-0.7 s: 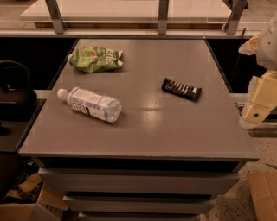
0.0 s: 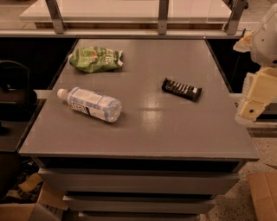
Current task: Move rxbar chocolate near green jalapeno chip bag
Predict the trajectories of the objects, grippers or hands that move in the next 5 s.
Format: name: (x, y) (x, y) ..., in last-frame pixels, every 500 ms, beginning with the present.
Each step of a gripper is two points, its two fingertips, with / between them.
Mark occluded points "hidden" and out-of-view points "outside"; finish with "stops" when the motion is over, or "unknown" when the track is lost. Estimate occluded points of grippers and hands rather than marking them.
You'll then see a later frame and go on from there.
robot gripper with yellow fingers: (242, 122)/(235, 48) (224, 113)/(218, 49) (205, 109)/(203, 53) (189, 108)/(189, 59) (179, 109)/(180, 66) (176, 112)/(179, 72) (178, 112)/(179, 74) (181, 110)/(181, 75) (181, 107)/(181, 78) (182, 102)/(180, 84) (182, 96)/(181, 84)

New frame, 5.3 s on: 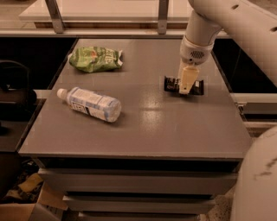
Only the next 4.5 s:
black rxbar chocolate bar: (184, 86) (181, 78) (178, 71) (169, 64) (150, 59) (130, 59) (115, 63) (104, 67) (101, 69) (104, 66)
robot gripper with yellow fingers: (184, 93)/(182, 81) (181, 85)/(179, 73) (178, 78)/(176, 66) (170, 71)/(167, 60) (152, 66)/(148, 55) (133, 66)/(128, 55) (119, 69)/(113, 59) (108, 73)/(102, 62) (105, 75)/(98, 64) (107, 72)/(101, 62)

